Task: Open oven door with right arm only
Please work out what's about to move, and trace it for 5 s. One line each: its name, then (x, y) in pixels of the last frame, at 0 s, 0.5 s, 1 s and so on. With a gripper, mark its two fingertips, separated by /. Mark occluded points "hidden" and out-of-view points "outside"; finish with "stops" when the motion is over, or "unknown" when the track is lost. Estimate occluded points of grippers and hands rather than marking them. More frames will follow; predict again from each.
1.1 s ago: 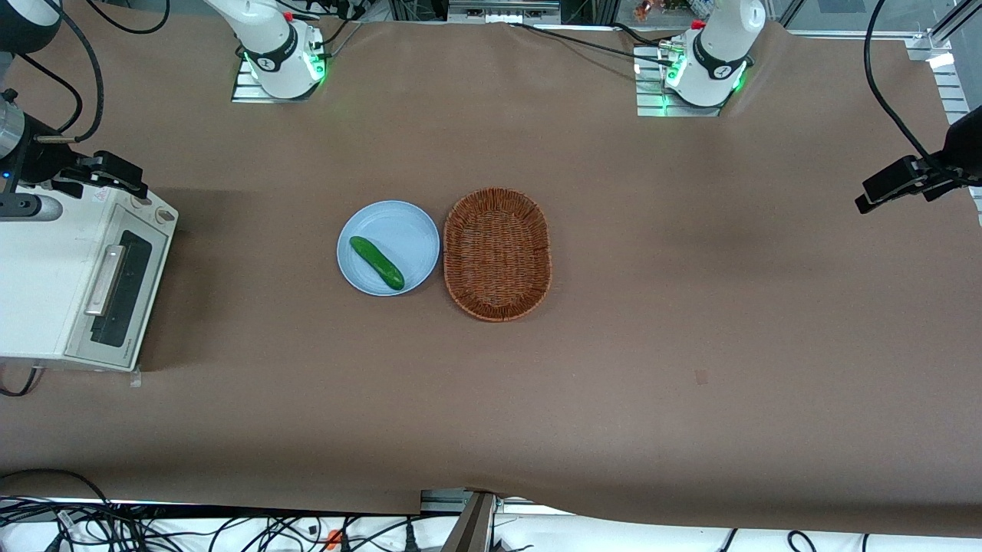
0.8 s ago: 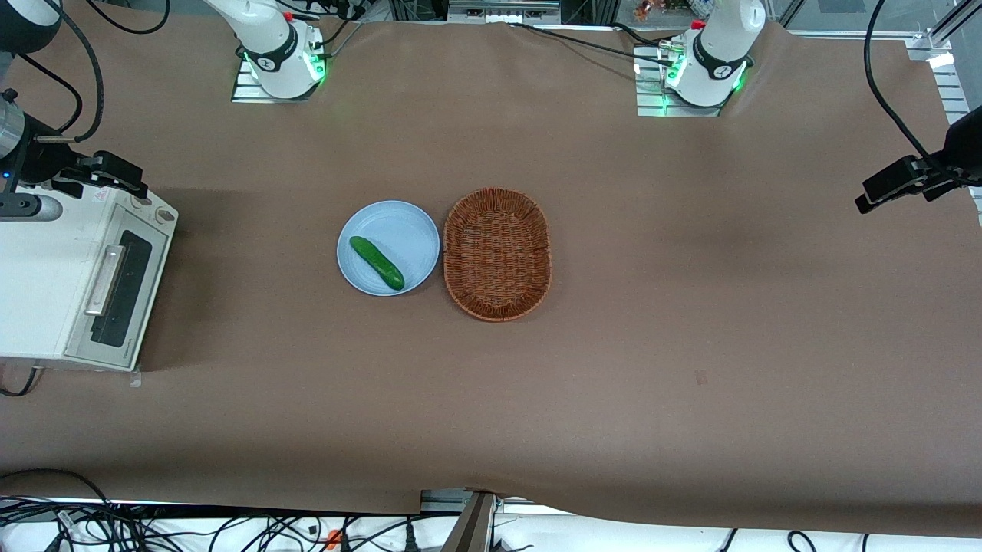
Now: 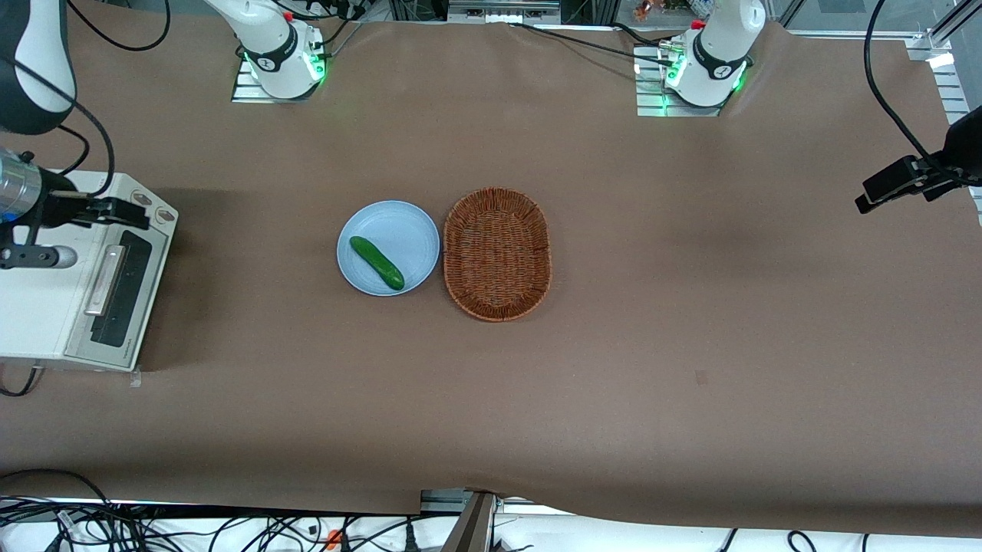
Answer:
toaster oven door: (118, 285) (118, 285) (118, 285) (118, 285) (118, 285) (118, 285) (120, 285) (131, 286) (149, 289) (168, 294) (184, 301)
gripper: (93, 221)/(146, 223) (72, 242)/(86, 244) (102, 279)/(103, 279) (108, 286)/(109, 286) (99, 287)/(100, 287) (102, 287)/(103, 287) (115, 288)/(115, 288) (149, 292)/(149, 292) (179, 299)/(179, 299) (204, 312)/(204, 312) (220, 320)/(220, 320)

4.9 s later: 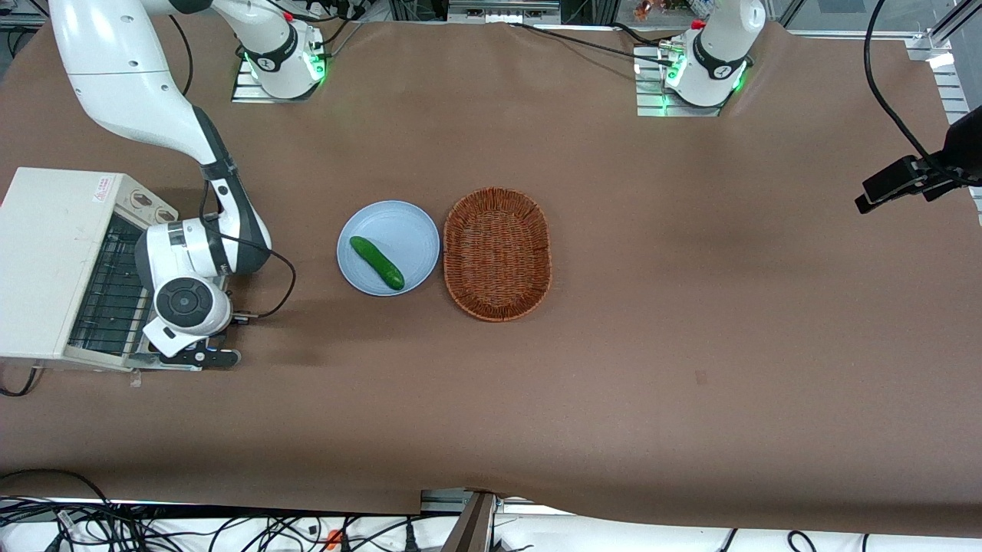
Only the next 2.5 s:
gripper: (218, 319)/(218, 319) (229, 322)/(229, 322) (238, 323)/(248, 325) (153, 255)/(201, 261) (60, 186)/(121, 187) (93, 178)/(149, 181)

